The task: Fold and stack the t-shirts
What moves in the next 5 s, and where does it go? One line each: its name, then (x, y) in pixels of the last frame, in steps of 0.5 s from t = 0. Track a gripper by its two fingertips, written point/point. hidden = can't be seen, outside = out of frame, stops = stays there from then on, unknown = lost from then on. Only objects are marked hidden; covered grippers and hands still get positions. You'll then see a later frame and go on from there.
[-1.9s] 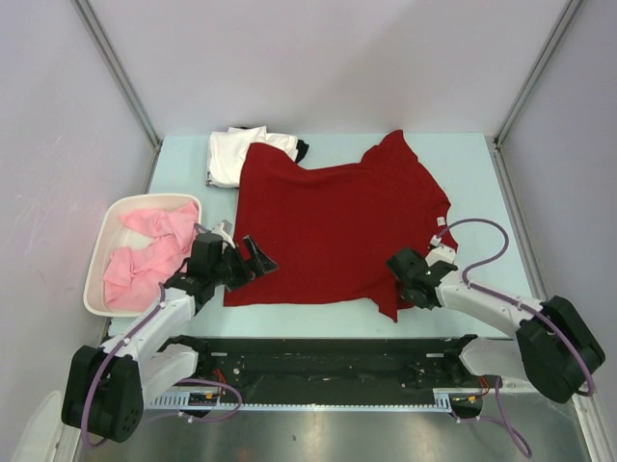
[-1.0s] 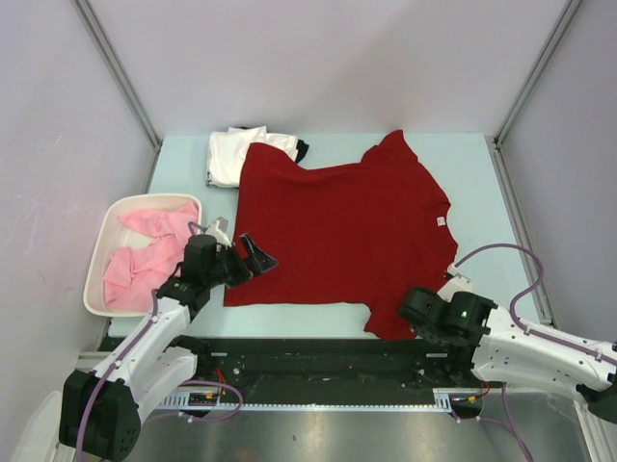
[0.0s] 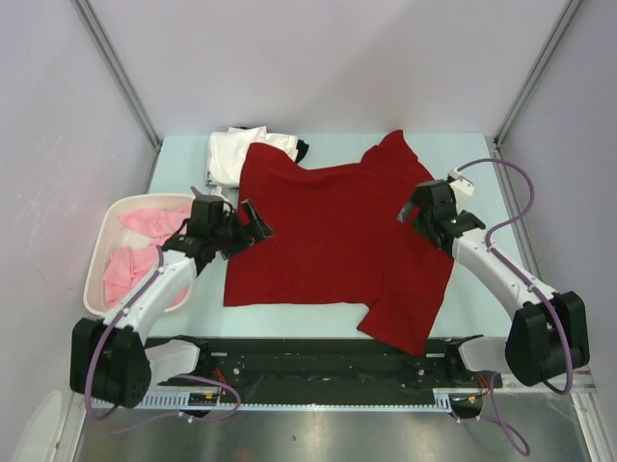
robot's left gripper: (247, 246)/(272, 233) (236, 283)/(260, 266) (220, 307)/(239, 289) (219, 304)/(233, 291) (232, 288)/(232, 288) (225, 269)/(225, 269) (227, 266)/(227, 266) (232, 262)/(232, 262) (232, 260)/(232, 260) (231, 259)/(231, 259) (228, 254)/(228, 254)
robot's right gripper: (406, 216)/(436, 233) (413, 253)/(442, 269) (407, 246)/(435, 263) (405, 246)/(433, 262) (406, 249)/(435, 264) (400, 273)/(429, 286) (396, 314)/(425, 326) (399, 331)/(424, 345) (409, 343)/(414, 346) (412, 331)/(412, 331) (430, 292)/(430, 292)

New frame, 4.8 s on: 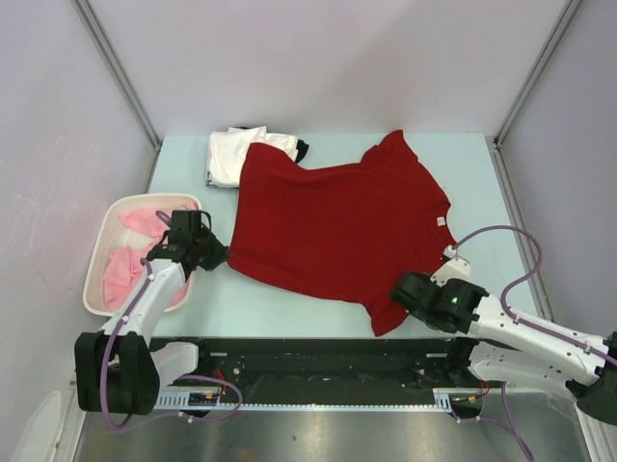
dark red t-shirt: (344, 230) (344, 217) (343, 207) (343, 204) stops
robot's left gripper: (229, 254)/(229, 254) (227, 249)/(227, 249) (226, 236)/(226, 236) (231, 219)/(231, 219) (236, 209)/(236, 209) (219, 230)/(241, 211) (238, 251)/(264, 235) (253, 261)/(271, 238) (264, 250)/(267, 244) (267, 244)/(267, 244) (264, 248)/(273, 229)
robot's right gripper: (418, 304)/(418, 304) (448, 265)/(448, 265) (442, 235)/(442, 235) (432, 212)/(432, 212) (427, 199)/(427, 199) (394, 173)/(415, 191) (406, 198)/(434, 213) (402, 239)/(429, 255) (406, 240)/(432, 256) (413, 250)/(439, 268) (412, 256)/(437, 275)

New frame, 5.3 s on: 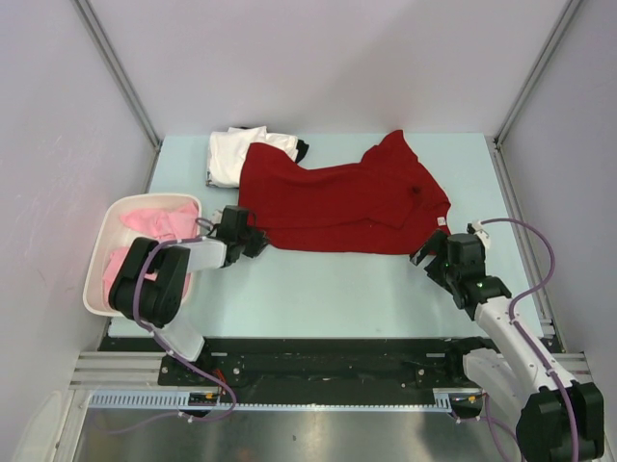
dark red t-shirt: (343, 200) (343, 200) (343, 201) (341, 203) (343, 217) (342, 247) (341, 252) stops
robot's left gripper: (267, 242)/(268, 240) (267, 242)/(267, 242) (266, 246)/(266, 246) (265, 250)/(265, 250) (259, 268)/(259, 268) (251, 298)/(251, 298) (245, 307)/(255, 289) (244, 280)/(260, 260) (241, 271)/(258, 251) stops
robot's right gripper: (413, 255)/(438, 274) (419, 262)/(441, 284) (427, 241)/(440, 262) (433, 245)/(434, 247) (441, 263)/(441, 263) (439, 293)/(439, 293) (431, 290)/(449, 310) (388, 264)/(414, 282) (379, 261)/(398, 274) (381, 264)/(400, 276) (383, 270)/(397, 279)

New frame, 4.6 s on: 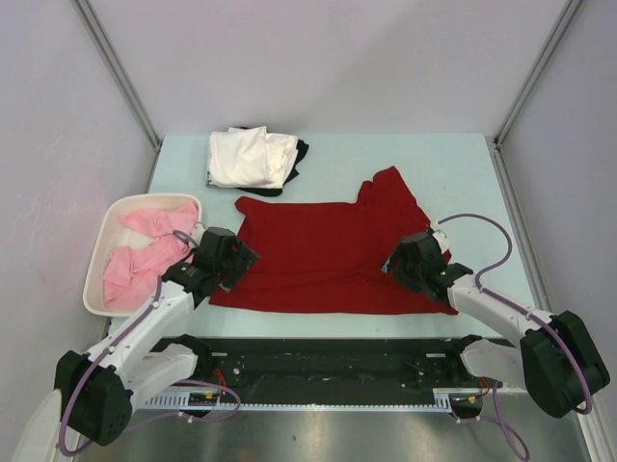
robot's left gripper: (240, 274)/(257, 255) (241, 274)/(257, 255) (241, 274)/(257, 256) (240, 274)/(256, 255) (239, 274)/(255, 256) (240, 276)/(259, 261) (241, 289)/(258, 273) (241, 295)/(258, 279) (241, 280)/(259, 264) (238, 253)/(255, 236) (227, 241)/(242, 223)
robot's right gripper: (382, 266)/(400, 278) (383, 272)/(394, 280) (386, 273)/(386, 273) (371, 248)/(371, 248) (351, 222)/(376, 234) (369, 220)/(398, 229) (331, 259)/(360, 260) (330, 260)/(359, 261) (335, 266)/(364, 267) stops

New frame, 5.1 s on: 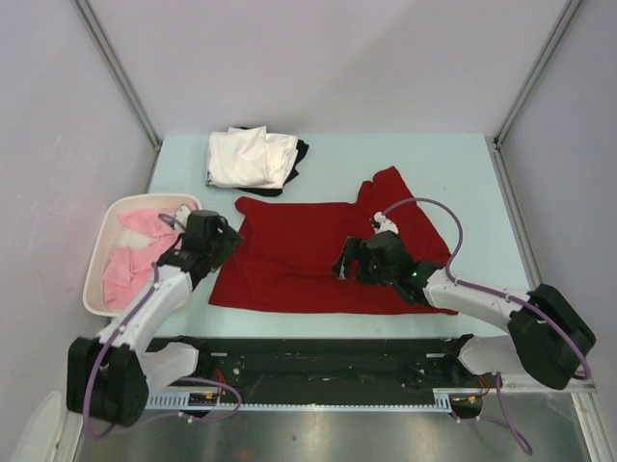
robot's left gripper: (223, 254)/(239, 236) (216, 261)/(233, 243) (216, 262)/(233, 243) (216, 265)/(233, 246) (217, 264)/(236, 247) (225, 232)/(246, 217) (223, 214)/(237, 196) (241, 212)/(249, 199) (227, 215)/(237, 201) (220, 213)/(232, 200) (226, 219)/(238, 207)
robot's right gripper: (333, 269)/(361, 273) (319, 271)/(344, 276) (318, 264)/(343, 271) (317, 252)/(340, 260) (354, 202)/(381, 212) (389, 199)/(417, 211) (383, 200)/(409, 212) (376, 203)/(403, 213) (369, 205)/(396, 215) stops

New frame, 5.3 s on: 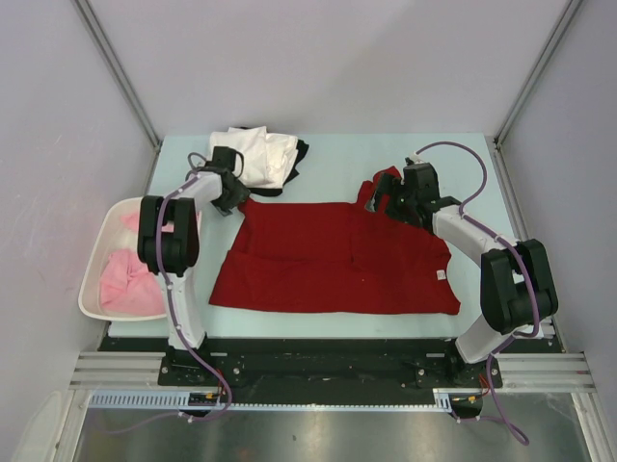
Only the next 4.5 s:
robot's left gripper: (231, 212)/(244, 201) (238, 207)/(243, 202) (242, 206)/(242, 206) (237, 197)/(238, 197) (233, 200)/(234, 199) (232, 200)/(234, 199) (233, 201)/(235, 200) (231, 202)/(233, 201) (225, 185)/(228, 184) (220, 206)/(228, 201)
robot's right gripper: (367, 206)/(394, 215) (366, 207)/(393, 215) (376, 197)/(402, 207) (388, 172)/(411, 185) (382, 165)/(404, 175) (382, 167)/(398, 173) (384, 170)/(391, 172) (391, 173)/(391, 173) (410, 163)/(410, 163) (413, 172)/(413, 172)

